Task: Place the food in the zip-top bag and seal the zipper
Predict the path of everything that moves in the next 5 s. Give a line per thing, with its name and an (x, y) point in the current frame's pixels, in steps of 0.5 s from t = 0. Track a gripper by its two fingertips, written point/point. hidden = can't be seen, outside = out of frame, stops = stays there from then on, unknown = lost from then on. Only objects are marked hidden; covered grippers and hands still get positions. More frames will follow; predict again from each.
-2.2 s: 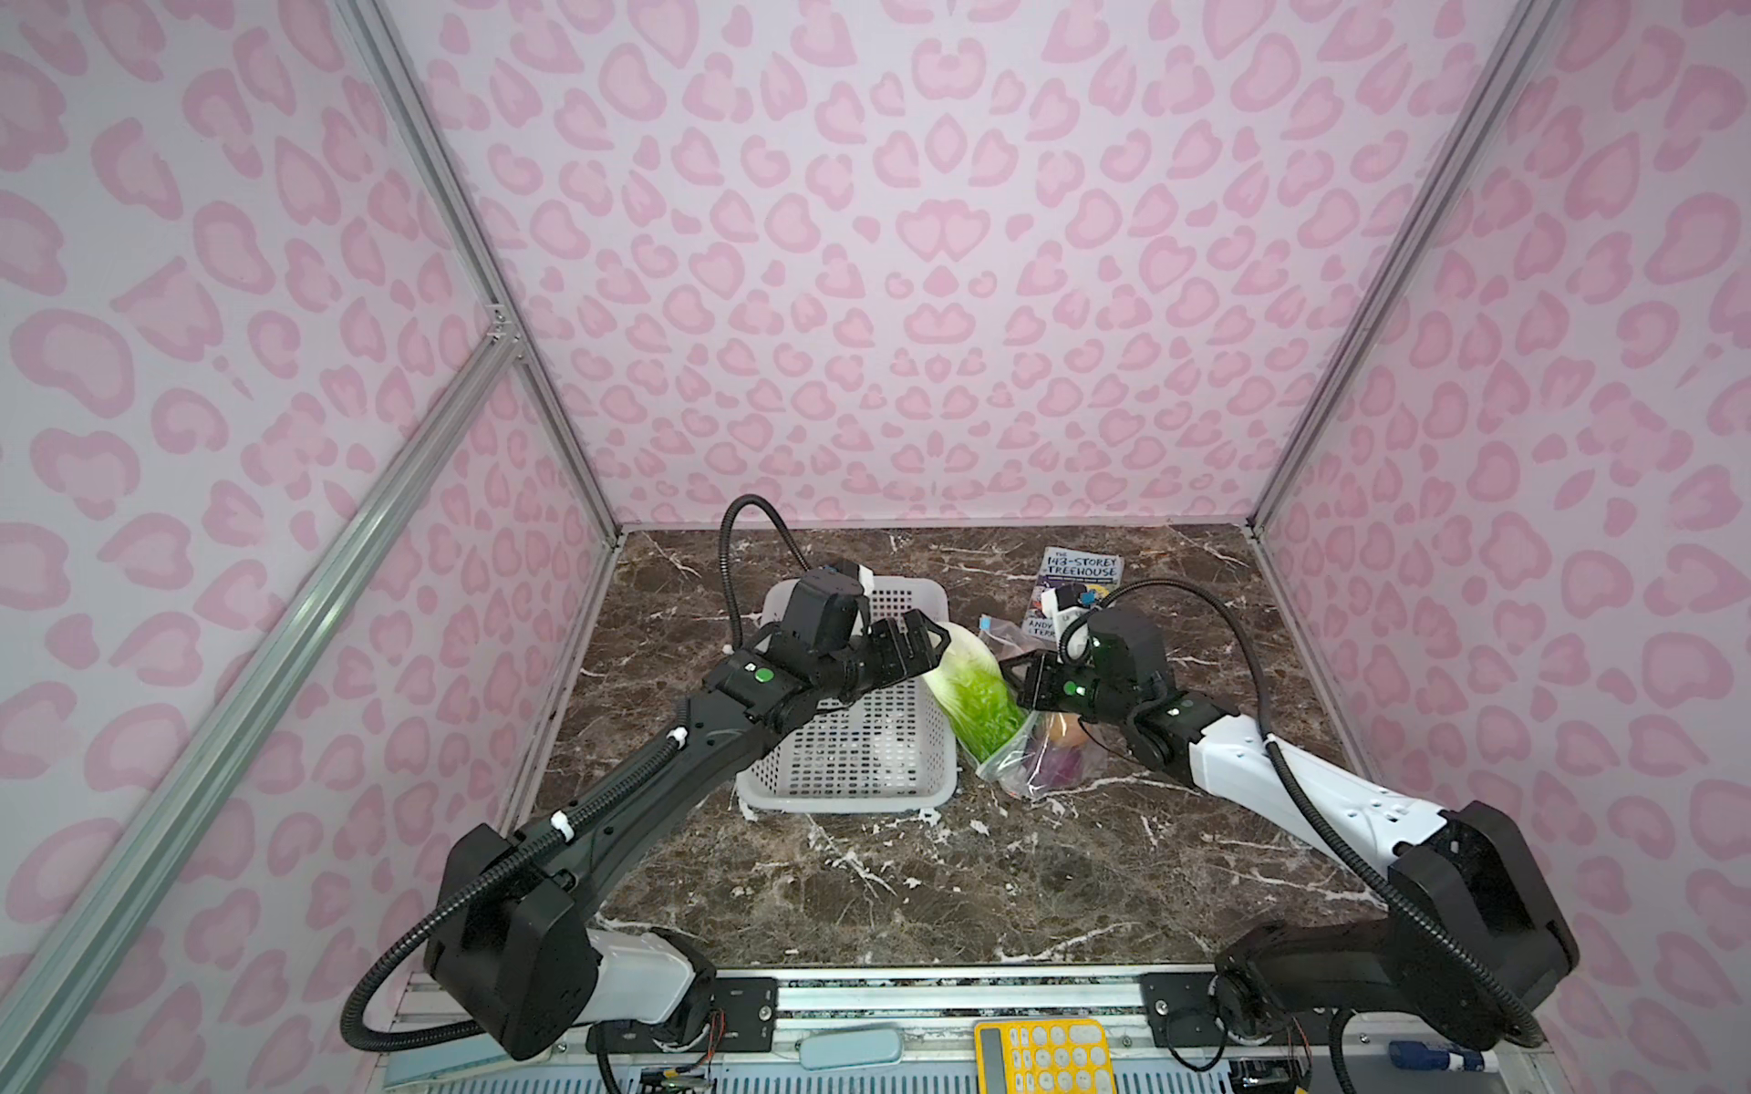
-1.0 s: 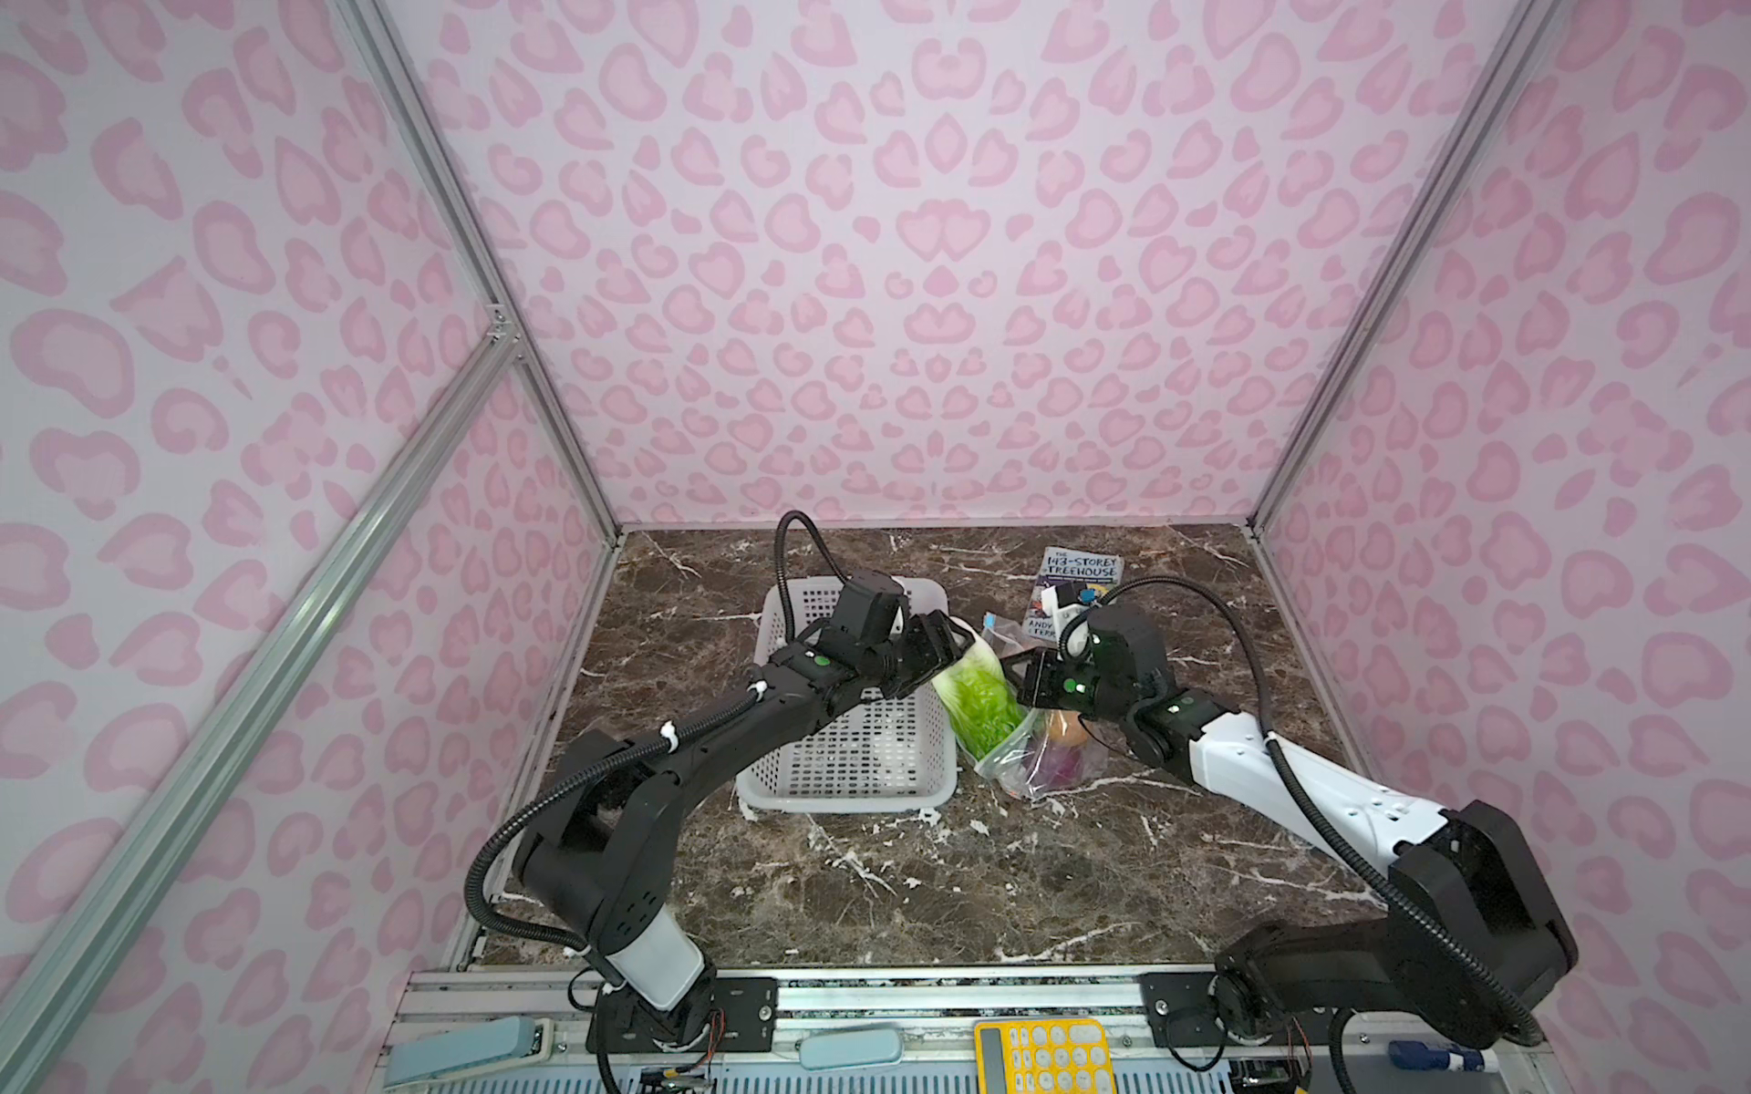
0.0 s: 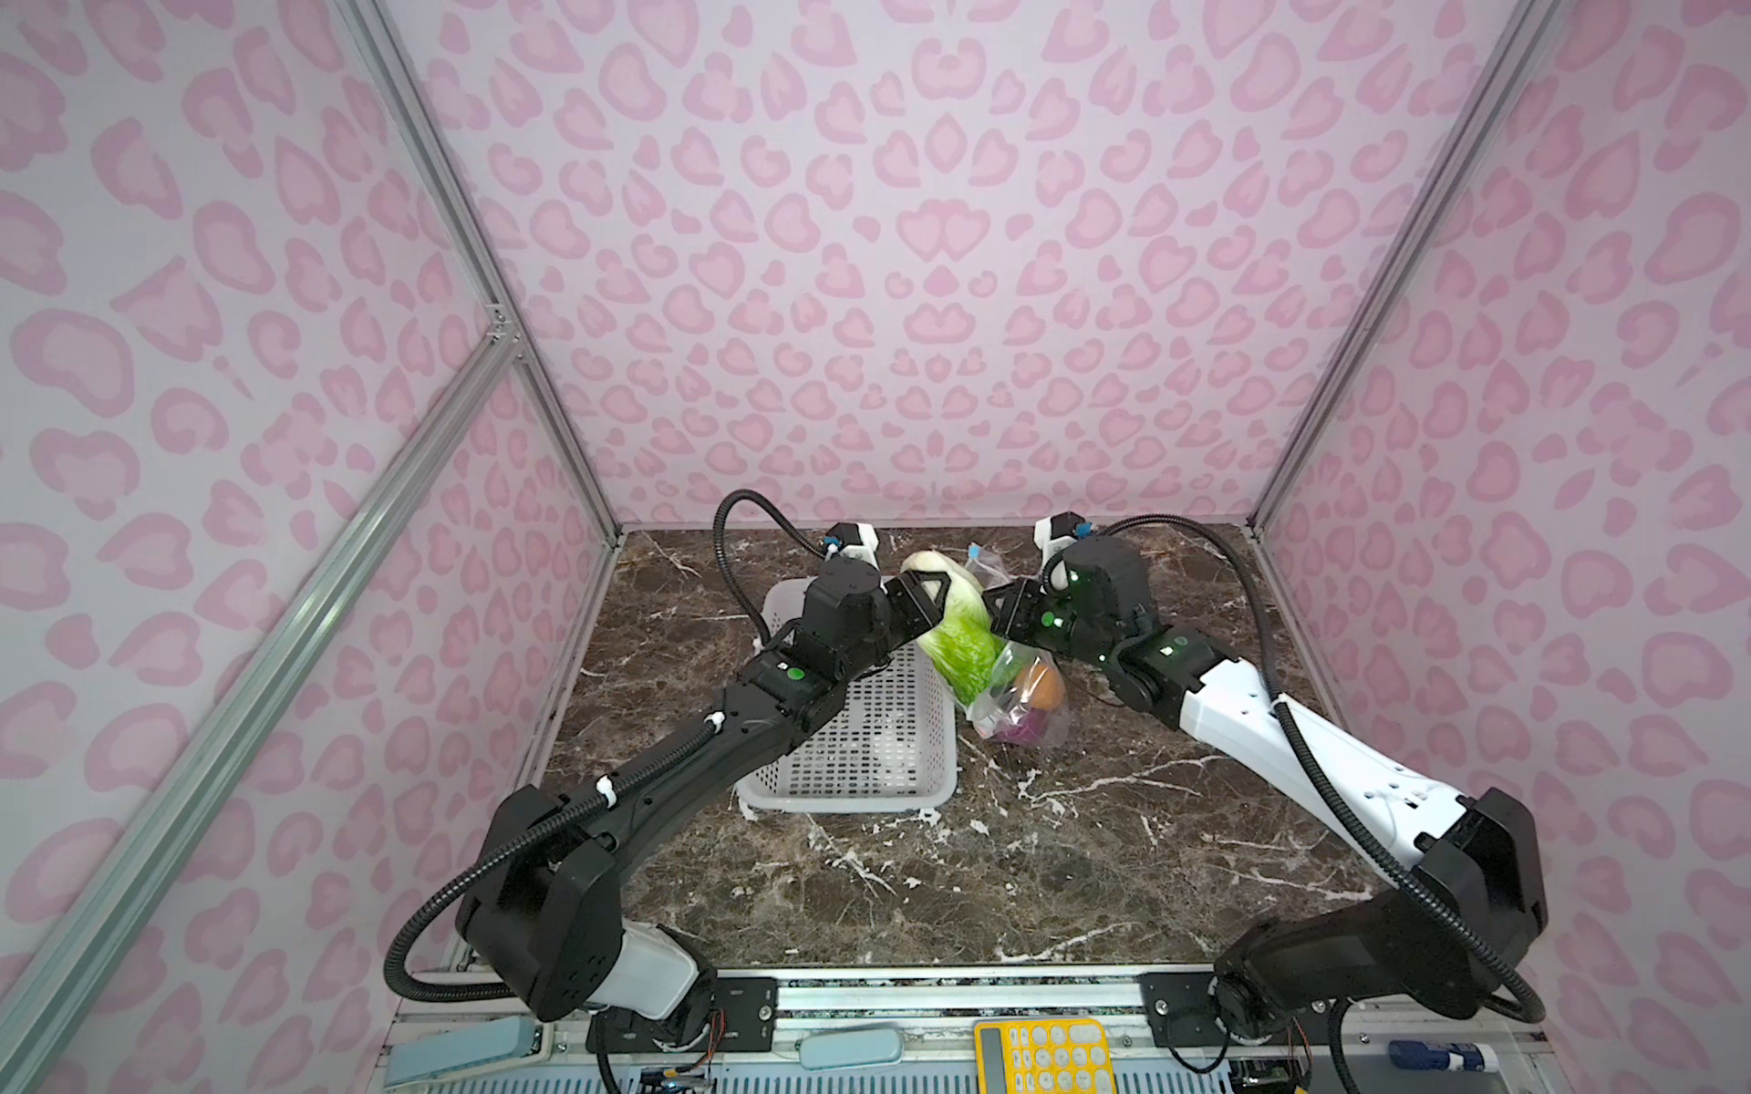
napa cabbage: (955, 624) (949, 605) (959, 596) (968, 596) (977, 581) (999, 600) (1028, 640) (1036, 647) (1029, 651) stops
orange-brown potato: (1042, 689) (1038, 686) (1040, 686) (1043, 686) (1042, 683) (1050, 690) (1070, 700) stops
robot's left gripper: (929, 589)/(948, 578) (918, 565)/(939, 556) (933, 560)/(955, 551) (938, 563)/(959, 554) (944, 539)/(966, 530) (973, 570)/(997, 565) (1004, 601)/(1030, 601) (981, 609)/(1047, 611) (935, 629)/(982, 626) (970, 653)/(994, 650) (981, 647)/(982, 647)
robot's right gripper: (981, 599)/(982, 599) (983, 593)/(984, 593) (995, 589)/(1002, 592) (1002, 590)/(1025, 594) (1010, 579)/(1011, 579) (1022, 592)/(1024, 592) (1037, 583)/(1039, 584) stops

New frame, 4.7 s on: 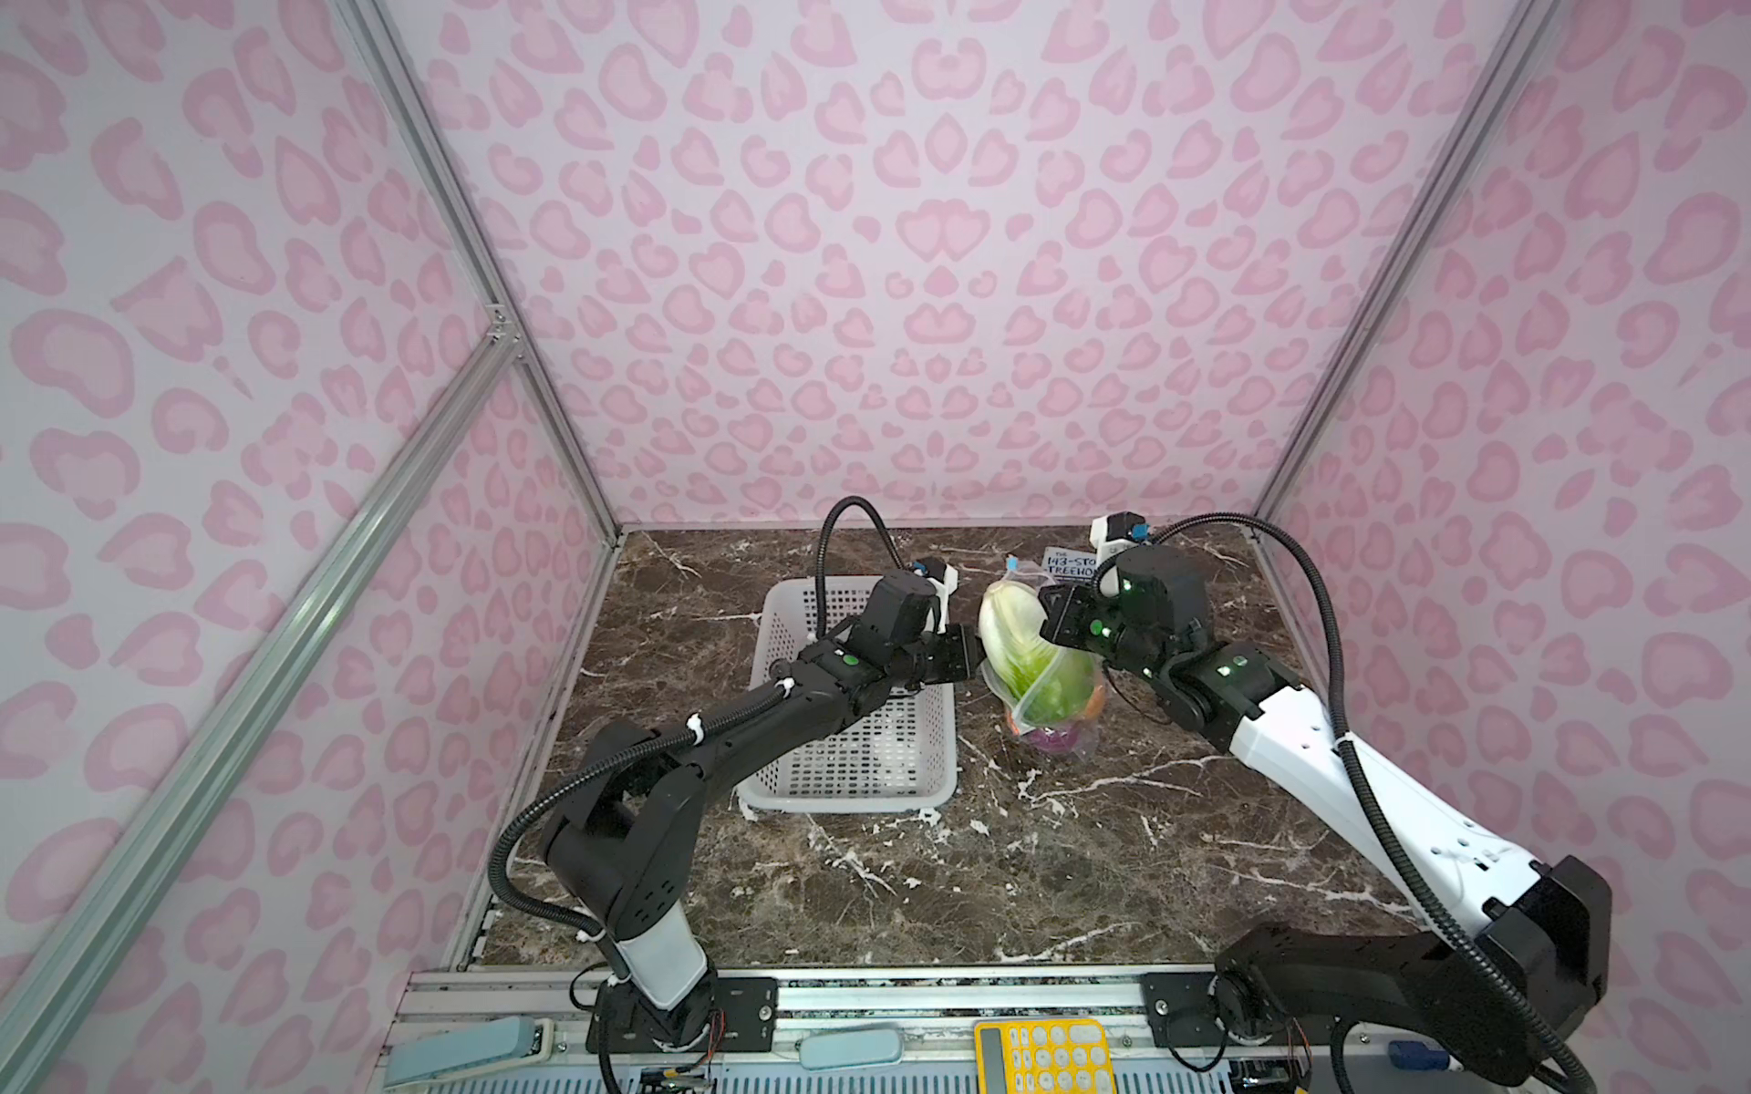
napa cabbage: (1029, 651) (1016, 644) (1014, 661) (1017, 677) (1010, 685) stops
robot's left gripper: (986, 649)/(989, 649) (972, 640)/(972, 640) (1000, 653)/(1001, 653) (1034, 640)/(1035, 640) (950, 590)/(1008, 597) (885, 557)/(931, 578) (937, 586)/(955, 610) (954, 590)/(955, 590) stops
robot's right gripper: (1040, 592)/(1041, 593) (1042, 588)/(1043, 588) (1027, 576)/(1029, 576) (991, 586)/(993, 586) (1002, 601)/(1003, 600) (1008, 597)/(1009, 597) (1004, 591)/(1005, 591) (1005, 586)/(1015, 584) (949, 569)/(967, 551) (948, 593)/(960, 579) (961, 596)/(963, 592)

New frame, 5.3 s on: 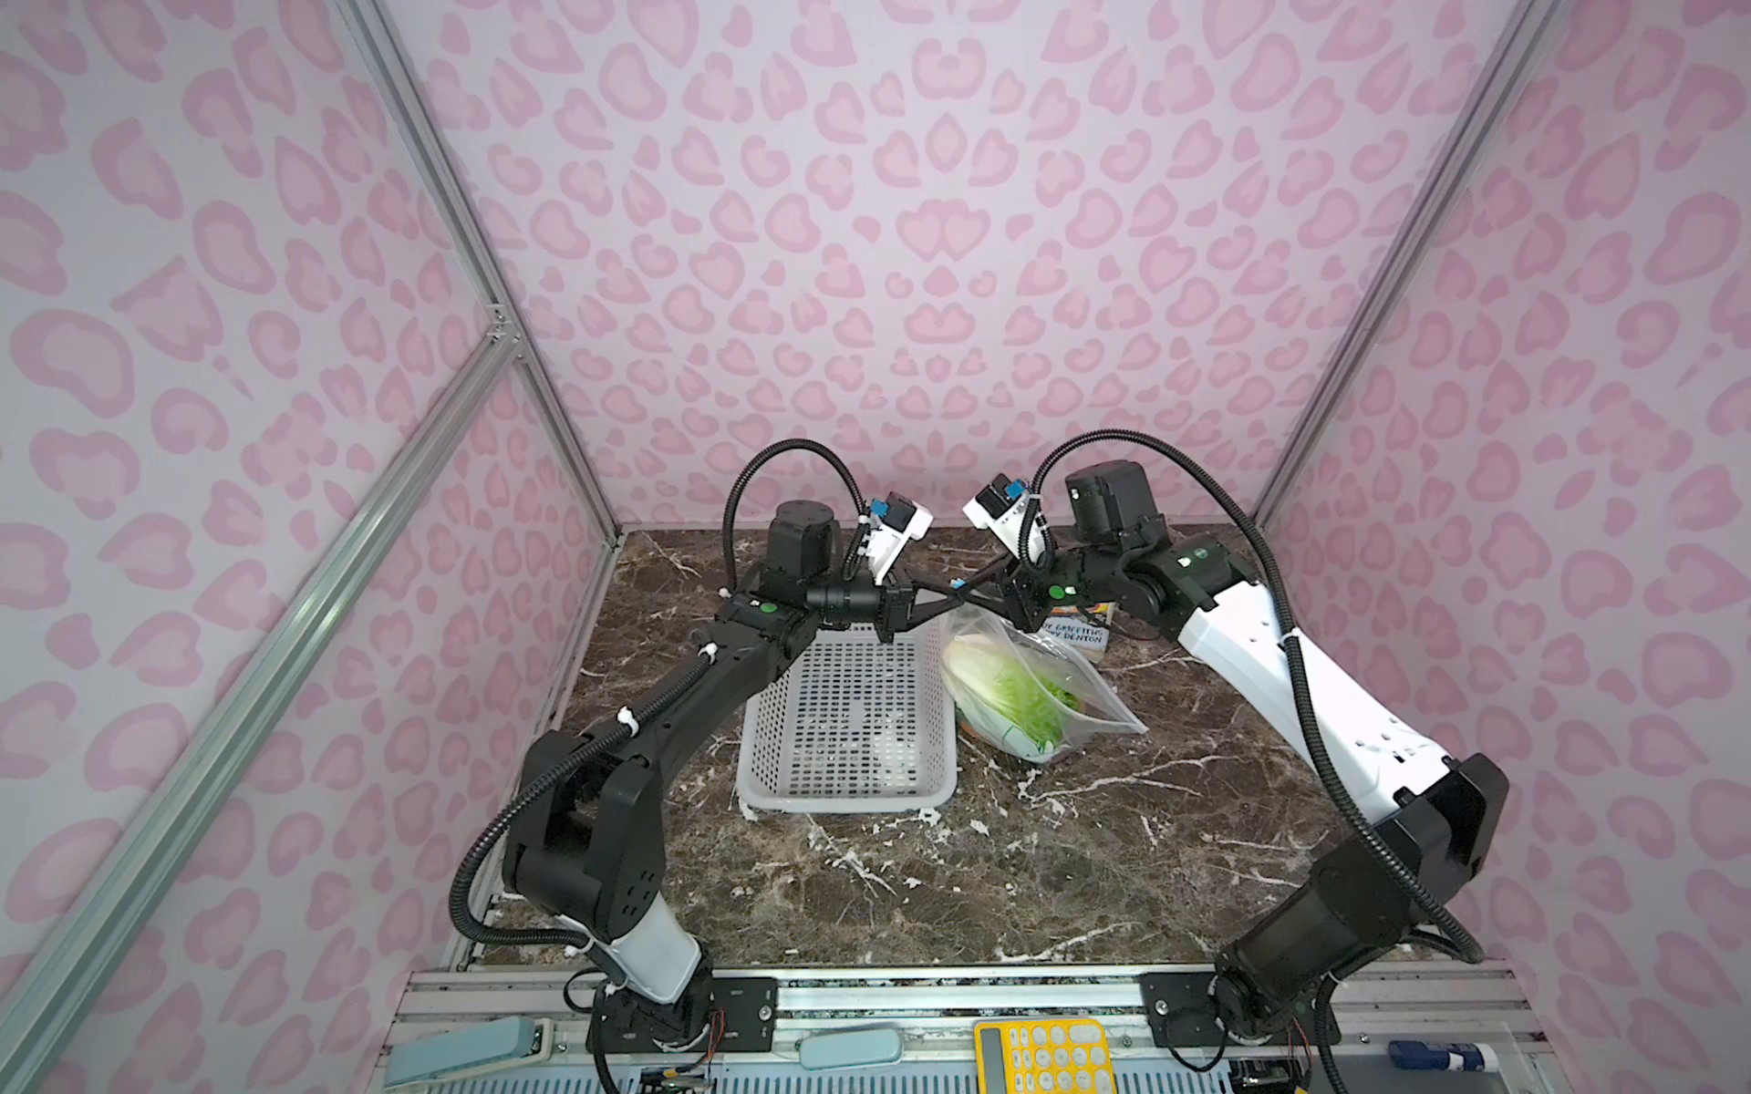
clear zip-top bag: (1032, 681) (1032, 681) (1029, 683) (1020, 684) (1009, 676) (1001, 670) (1002, 670) (1006, 670) (1012, 670) (1007, 670) (996, 686)
purple onion: hidden hidden hidden hidden hidden (1045, 741) (1045, 741) (1044, 743) (1042, 747) (1040, 747) (990, 782)
robot's left gripper: (963, 598)/(963, 598) (963, 598)/(963, 598) (960, 599)/(960, 599) (956, 593)/(956, 593) (938, 575)/(938, 575) (935, 566)/(935, 566) (934, 566)/(935, 566) (956, 566)/(957, 566) (965, 572)/(965, 572) (967, 572)/(967, 573) (994, 567)/(995, 567)
robot's right gripper: (958, 594)/(964, 587) (953, 588)/(955, 587) (963, 602)/(964, 600) (981, 616)/(983, 614) (1019, 656)/(1021, 654) (1060, 696)/(1063, 695) (1076, 715)/(1079, 714) (1054, 686)/(1076, 676) (1015, 658)/(1060, 639) (1006, 663)/(1008, 662) (991, 658)/(993, 658)

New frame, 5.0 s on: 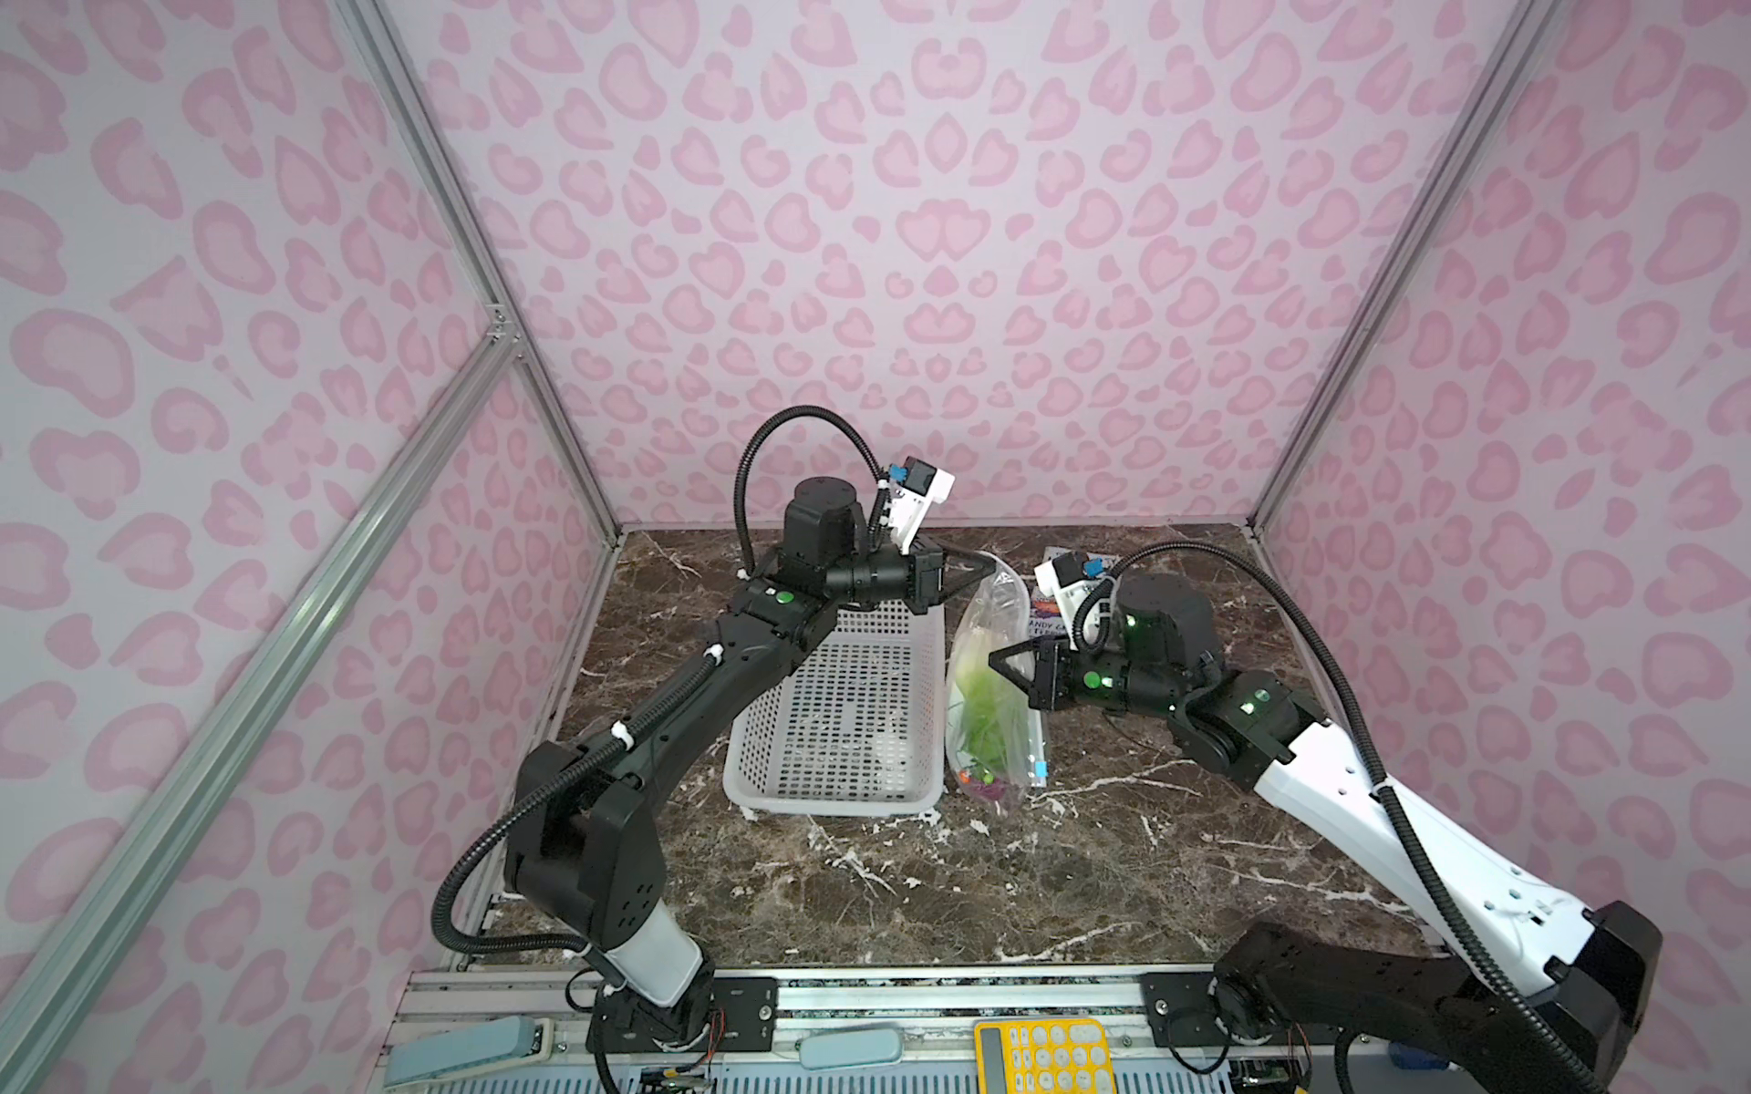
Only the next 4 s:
napa cabbage: (982, 706) (1042, 686) stops
clear zip-top bag: (996, 686) (1059, 684) (1058, 694) (1057, 704) stops
purple onion: (990, 782) (1004, 763) (990, 753) (977, 743) stops
orange-brown potato: hidden (1053, 760) (1034, 758) (1015, 756) stops
robot's left gripper: (994, 567)/(995, 567) (959, 563)/(996, 573) (815, 542)/(866, 531) (669, 635)/(727, 601) (606, 695)/(673, 663) (643, 679)/(710, 663) (665, 685)/(731, 673) stops
robot's right gripper: (991, 658)/(993, 658) (1121, 678)/(1122, 679) (1134, 696)/(1137, 697) (1075, 669)/(1106, 675) (1184, 662)/(1238, 682) (1153, 677)/(1207, 683) (1148, 666)/(1214, 670) stops

